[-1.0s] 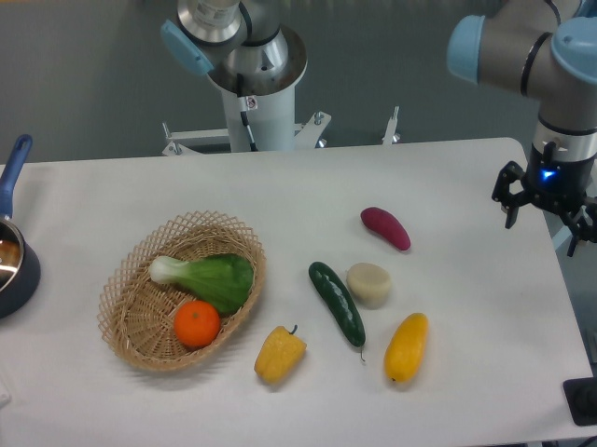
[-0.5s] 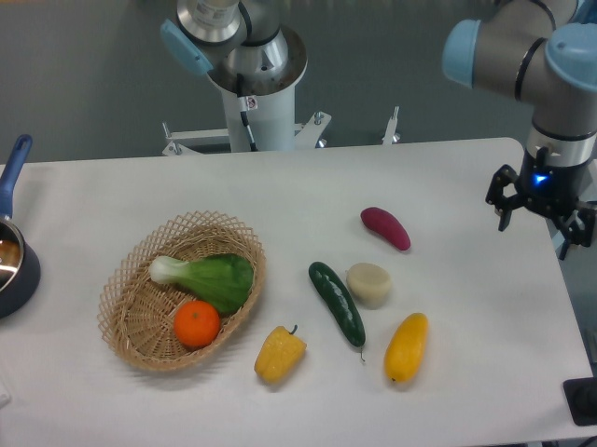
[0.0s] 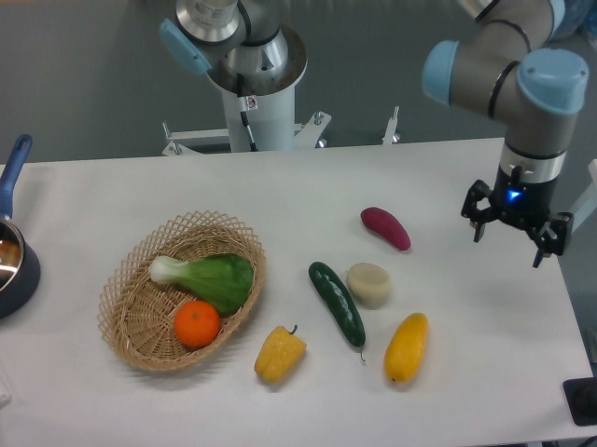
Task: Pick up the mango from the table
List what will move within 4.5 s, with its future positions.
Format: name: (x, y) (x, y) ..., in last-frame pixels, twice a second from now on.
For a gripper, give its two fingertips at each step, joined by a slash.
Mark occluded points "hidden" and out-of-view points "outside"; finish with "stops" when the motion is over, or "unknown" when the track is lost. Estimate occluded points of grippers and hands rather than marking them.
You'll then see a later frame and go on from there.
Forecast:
gripper: (538, 262)/(485, 237) (509, 273)/(455, 254) (489, 302)/(436, 280) (457, 326)/(408, 302) (444, 334)/(396, 311) (433, 337)/(385, 315) (428, 342)/(382, 321) (414, 341)/(395, 333) (426, 347)/(418, 344) (413, 343)/(402, 340)

